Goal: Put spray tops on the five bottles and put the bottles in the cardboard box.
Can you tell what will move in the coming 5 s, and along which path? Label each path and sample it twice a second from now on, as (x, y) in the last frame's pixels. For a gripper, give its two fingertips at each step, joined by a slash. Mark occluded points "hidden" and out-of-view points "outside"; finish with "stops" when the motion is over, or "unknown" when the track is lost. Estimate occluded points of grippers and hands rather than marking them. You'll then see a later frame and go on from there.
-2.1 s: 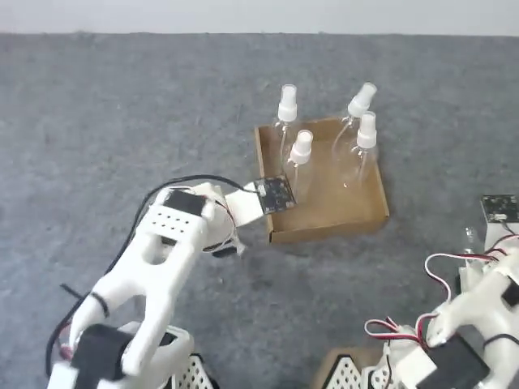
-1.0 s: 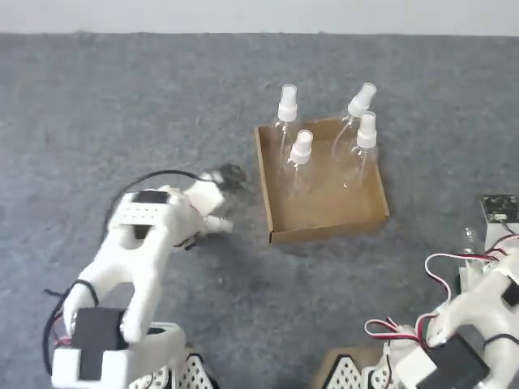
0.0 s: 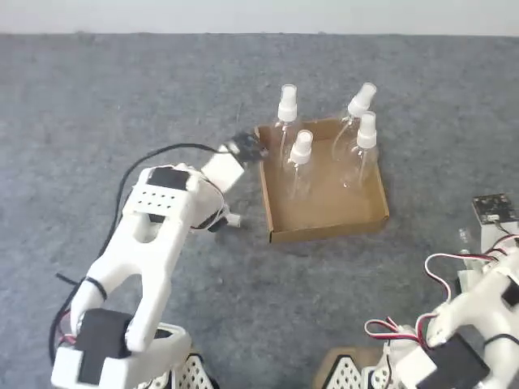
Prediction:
white spray top with tube: (204, 215) (204, 214) (204, 214) hidden (221, 205) (228, 238) (228, 238) (228, 238) (206, 230) (179, 219) (174, 198)
left gripper: (197, 207)/(212, 229) (202, 206)/(209, 230) (192, 206)/(203, 225) (179, 200)/(205, 213) (183, 179)/(212, 195) (189, 177)/(213, 196) (215, 212)/(236, 235) (230, 227)/(239, 244) (209, 217)/(217, 229) (180, 203)/(191, 209) (172, 182)/(187, 186)

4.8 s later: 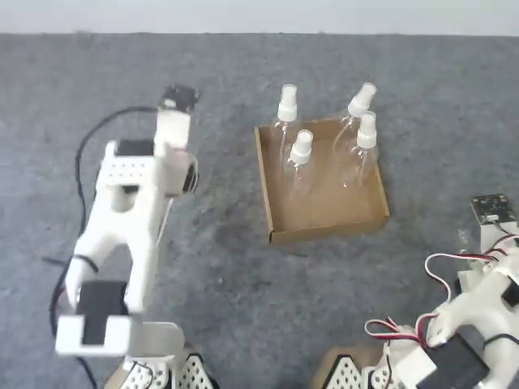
white spray top with tube: (170, 207) (181, 185) (199, 218) (206, 229) (200, 228) (192, 227) (186, 233) (183, 251) stops
clear plastic bottle: (472, 265) (472, 265) (472, 265) (472, 265) (472, 265) (473, 265) (477, 263) hidden (504, 288) hidden hidden
left gripper: (169, 189)/(180, 192) (178, 171)/(196, 177) (196, 195)/(214, 199) (202, 204)/(226, 208) (200, 202)/(219, 206) (195, 200)/(209, 204) (188, 206)/(201, 210) (185, 224)/(198, 229) stops
right gripper: (456, 280)/(489, 272) (456, 280)/(489, 272) (456, 280)/(489, 272) (456, 280)/(489, 272) (456, 280)/(489, 272) (457, 280)/(490, 272) (464, 275)/(497, 268) (477, 261)/(509, 256) (483, 265)/(512, 260) (473, 261)/(503, 256) (478, 245)/(511, 240)

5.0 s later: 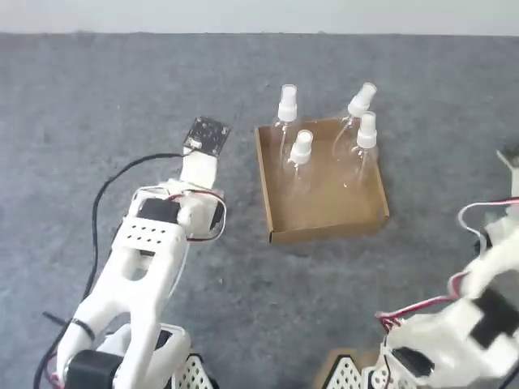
white spray top with tube: (184, 249) (162, 188) (139, 180) (133, 169) (152, 154) (163, 155) (165, 169) (153, 150) (156, 144) (170, 152) (161, 151)
clear plastic bottle: hidden (397, 177) hidden hidden (216, 241) stops
left gripper: (187, 221)/(200, 225) (156, 146)/(177, 147) (109, 132)/(137, 128) (92, 117)/(122, 110) (120, 101)/(145, 95) (135, 103)/(159, 97) (138, 121)/(162, 116) (119, 99)/(147, 93) (122, 92)/(150, 86) (141, 101)/(168, 95) (128, 100)/(156, 95)
right gripper: (478, 245)/(511, 240) (384, 172)/(423, 154) (281, 221)/(313, 197) (216, 252)/(243, 223) (205, 253)/(231, 223) (202, 255)/(227, 224) (206, 260)/(228, 227) (197, 255)/(222, 221) (191, 253)/(217, 219) stops

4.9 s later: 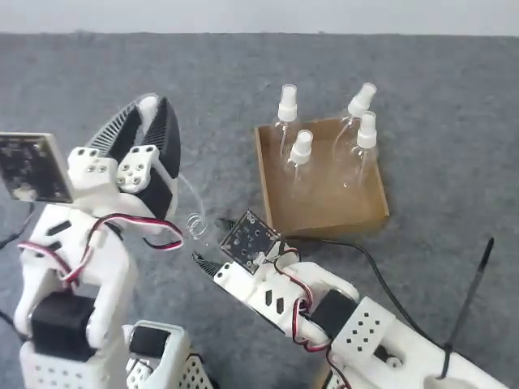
white spray top with tube: (168, 152) (132, 146) (158, 162) (183, 178) (216, 190) (214, 199) (220, 203) (224, 206) (221, 194) (226, 154) (234, 138)
clear plastic bottle: (215, 242) (215, 242) (219, 231) (224, 220) (227, 220) (227, 220) (231, 221) (233, 221) (232, 213) (237, 177) (244, 164)
left gripper: (136, 101)/(164, 96) (95, 94)/(125, 88) (129, 115)/(157, 110) (162, 136)/(190, 132) (203, 152)/(228, 155) (170, 122)/(206, 127) (188, 137)/(216, 142) (193, 147)/(215, 152) (162, 146)/(189, 151) (195, 174)/(228, 196) (215, 190)/(253, 223)
right gripper: (192, 254)/(217, 220) (192, 254)/(217, 220) (197, 240)/(226, 209) (201, 227)/(234, 199) (204, 226)/(236, 197) (203, 224)/(236, 198) (206, 227)/(238, 200) (208, 228)/(240, 201) (208, 216)/(242, 191) (211, 179)/(250, 156) (216, 163)/(259, 142)

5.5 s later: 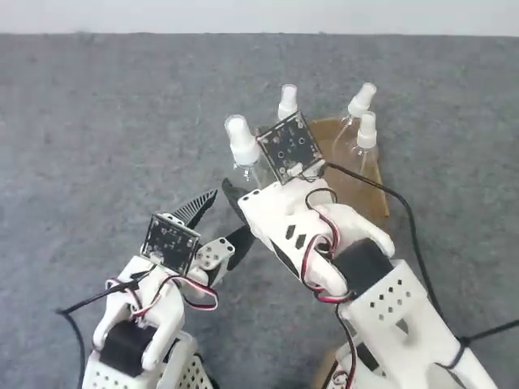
white spray top with tube: (249, 160) (297, 159) (335, 159) (333, 164) (330, 173) (332, 181) (339, 185) (341, 184) (338, 187) stops
clear plastic bottle: (255, 184) (300, 182) (334, 180) (331, 183) (329, 191) (330, 198) (334, 201) (335, 200) (334, 203) hidden (333, 204)
left gripper: (217, 189)/(255, 225) (207, 185)/(226, 201) (198, 181)/(202, 182) stops
right gripper: (225, 178)/(269, 160) (273, 172)/(316, 161) (311, 167)/(353, 163) (308, 168)/(349, 165) (307, 178)/(346, 174) (309, 185)/(348, 181) (313, 186)/(355, 181) (314, 186)/(357, 182) (314, 175)/(357, 169) (314, 159)/(358, 152) (321, 159)/(368, 152)

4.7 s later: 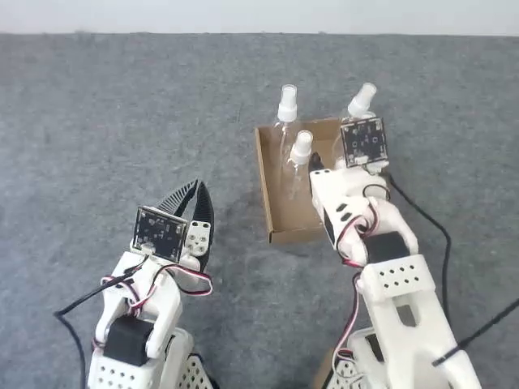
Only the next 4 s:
left gripper: (197, 180)/(201, 181) (197, 180)/(201, 181) (173, 190)/(178, 191) (150, 201)/(155, 201) (141, 213)/(147, 213) (143, 225)/(149, 225) (145, 238)/(151, 238) (146, 243)/(152, 243) (146, 243)/(152, 243)
right gripper: (315, 152)/(359, 144) (326, 164)/(373, 156) (360, 196)/(391, 192) (394, 229)/(409, 227) (410, 246)/(417, 245) (412, 252)/(419, 252) (415, 258)/(422, 258) stops

